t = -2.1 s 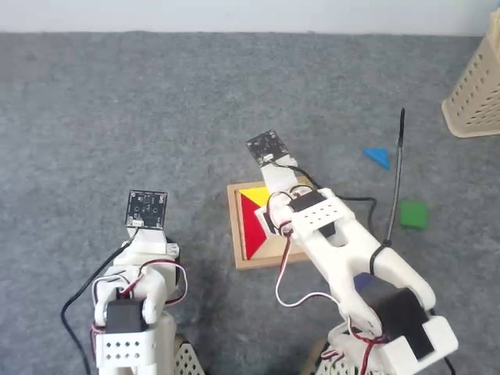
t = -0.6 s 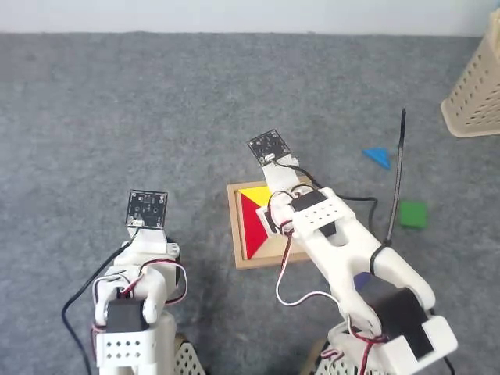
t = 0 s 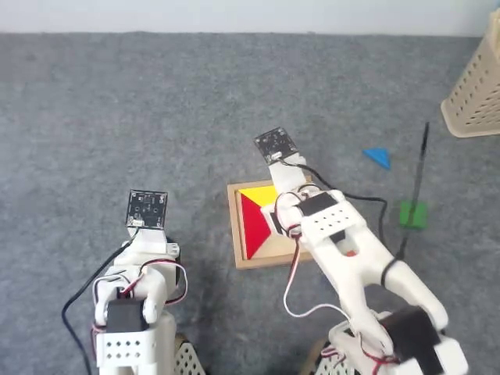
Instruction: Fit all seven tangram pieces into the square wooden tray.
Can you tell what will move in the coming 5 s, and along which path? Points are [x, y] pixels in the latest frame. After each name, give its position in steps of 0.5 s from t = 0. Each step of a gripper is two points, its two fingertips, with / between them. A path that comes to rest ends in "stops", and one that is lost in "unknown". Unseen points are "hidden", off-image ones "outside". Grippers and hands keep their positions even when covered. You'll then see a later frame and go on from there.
purple triangle: hidden hidden hidden [348, 284] [349, 283] [349, 283] [349, 283] hidden hidden [341, 260] [344, 257]
orange parallelogram: [364, 257] [364, 257] [364, 257] [364, 257] hidden hidden hidden hidden hidden hidden [389, 245]
right gripper: [289, 214]/[296, 211] [306, 215]/[313, 212] [322, 216]/[330, 214] [339, 216]/[347, 215] [346, 230]/[353, 226] [352, 243]/[359, 238] [357, 255]/[363, 249] [355, 265]/[359, 258] [354, 273]/[356, 264] [363, 253]/[369, 247] [376, 224]/[383, 220]

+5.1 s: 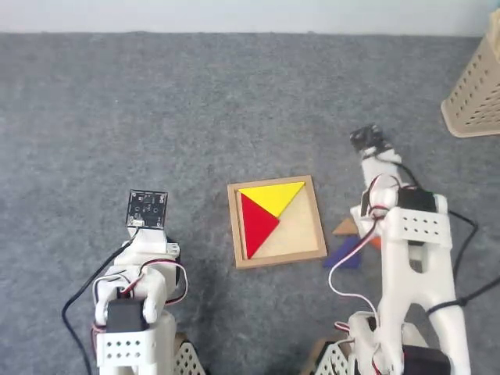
right gripper: [378, 218]/[386, 215] [401, 208]/[409, 207] [305, 195]/[312, 192] [289, 205]/[296, 201] [274, 215]/[280, 210] [270, 221]/[276, 215] [274, 222]/[280, 217] [276, 223]/[282, 218] [277, 218]/[283, 212] stops

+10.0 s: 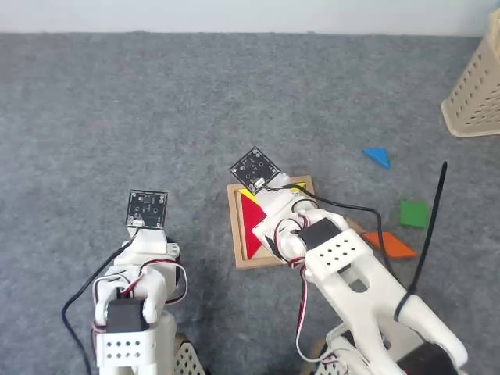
right gripper: [278, 216]/[284, 211] [278, 216]/[284, 211] [278, 216]/[284, 211] [278, 216]/[284, 211] [279, 216]/[285, 211] [283, 214]/[289, 209] [284, 214]/[290, 209] [287, 212]/[294, 207] stops

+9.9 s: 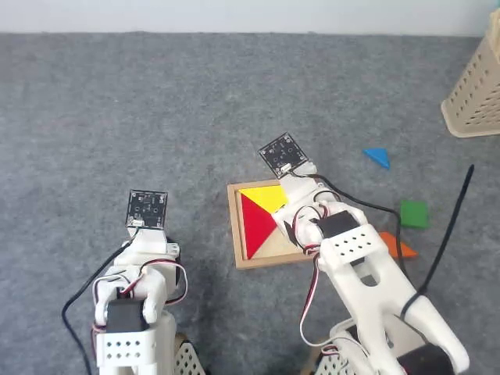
right gripper: [298, 205]/[305, 201] [298, 205]/[305, 201] [298, 205]/[305, 201] [298, 205]/[305, 201] [298, 205]/[305, 201] [298, 205]/[305, 201] [298, 205]/[305, 201] [298, 205]/[305, 201] [298, 205]/[305, 201] [302, 203]/[309, 199] [319, 195]/[326, 191]

